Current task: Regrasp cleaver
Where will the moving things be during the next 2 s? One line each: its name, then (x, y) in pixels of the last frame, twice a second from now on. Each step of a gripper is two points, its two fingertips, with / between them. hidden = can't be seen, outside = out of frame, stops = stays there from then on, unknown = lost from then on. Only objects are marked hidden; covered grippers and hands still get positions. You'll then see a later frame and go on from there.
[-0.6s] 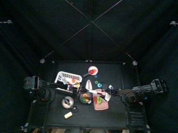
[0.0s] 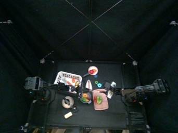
right gripper: (100, 92)/(100, 92) (100, 92)/(101, 93) (100, 92)/(101, 93) (101, 92)/(102, 94) (101, 92)/(103, 96)

